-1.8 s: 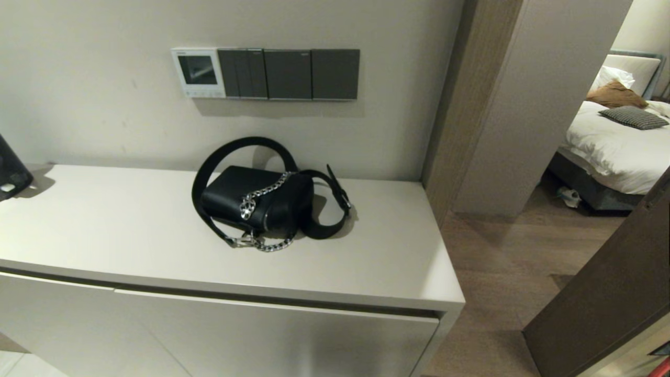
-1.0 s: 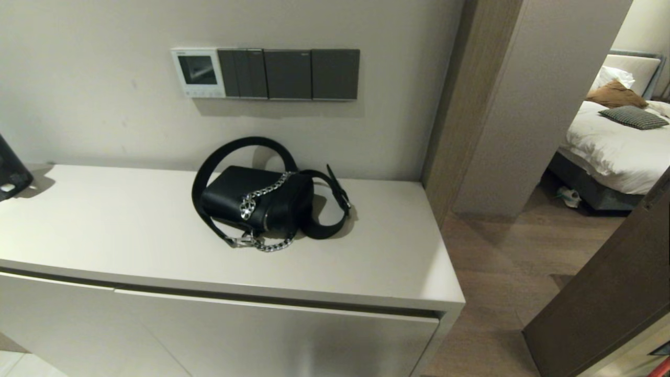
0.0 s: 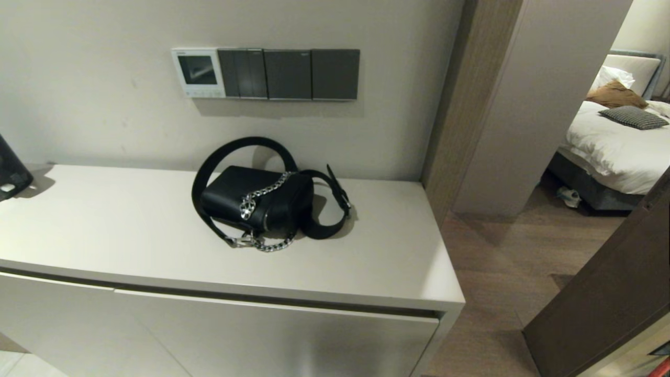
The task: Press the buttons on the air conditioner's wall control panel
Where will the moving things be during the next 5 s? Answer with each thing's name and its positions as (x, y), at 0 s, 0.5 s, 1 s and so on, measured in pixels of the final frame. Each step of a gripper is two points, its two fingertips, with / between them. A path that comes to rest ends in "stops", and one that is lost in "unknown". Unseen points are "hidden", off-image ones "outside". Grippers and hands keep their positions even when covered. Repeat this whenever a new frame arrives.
robot's left gripper: outside outside outside outside (129, 85)/(130, 85) (198, 87)/(198, 87) (216, 94)/(217, 94) (212, 89)/(213, 89) (218, 91)/(218, 91) stops

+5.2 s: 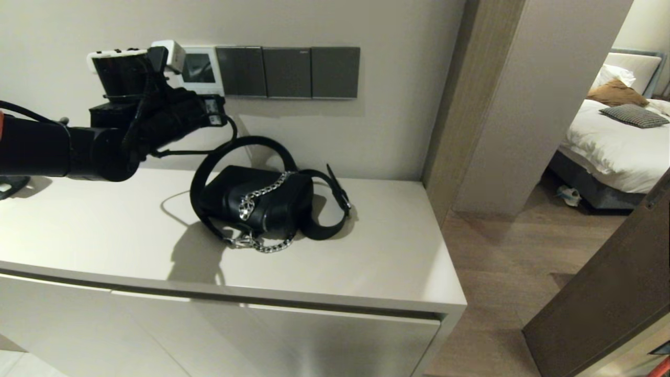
robot's left gripper: (216, 92)/(217, 92) (214, 92)/(215, 92) (213, 95)/(214, 95) (214, 91)/(215, 91) (216, 92)/(217, 92) (214, 91)/(215, 91) (196, 84)/(197, 84) (181, 81)/(182, 81) (191, 85)/(192, 85) stops

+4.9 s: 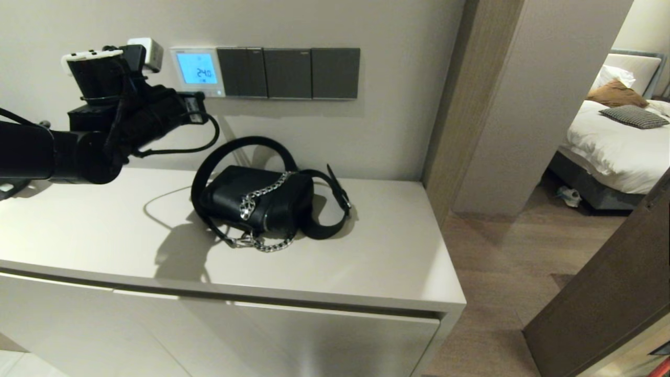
robot's left gripper: (195, 88)/(196, 88) (196, 89)/(197, 89) (195, 88)/(195, 88) (194, 88)/(195, 88) (195, 90)/(196, 90) (196, 91)/(197, 91) (197, 91)/(197, 91) (196, 92)/(196, 92) (193, 88)/(194, 88) (211, 90)/(212, 90) (215, 89)/(216, 89)

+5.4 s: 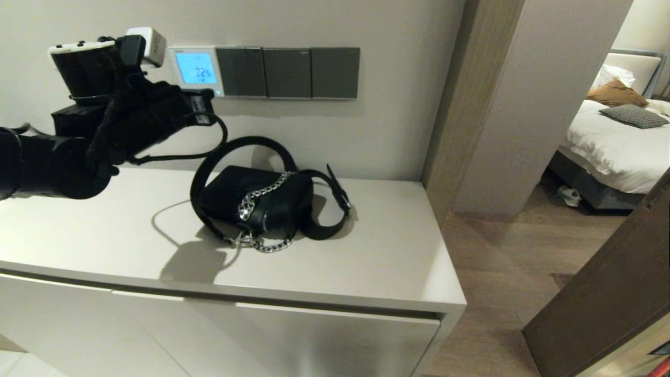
robot's left gripper: (206, 85)/(207, 85) (141, 63)/(142, 63) outside outside outside (19, 372)/(21, 373) outside outside outside outside outside

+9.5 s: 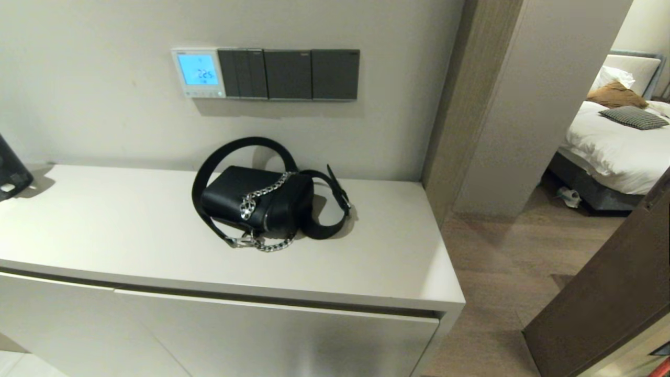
robot's left gripper: outside outside (28, 144)/(29, 144) (77, 118)/(78, 118) (116, 82)/(117, 82) (178, 79)/(179, 79) (202, 92)/(203, 92) (207, 91)/(208, 91) (212, 99)/(213, 99) (213, 96)/(214, 96) (213, 93)/(214, 93)

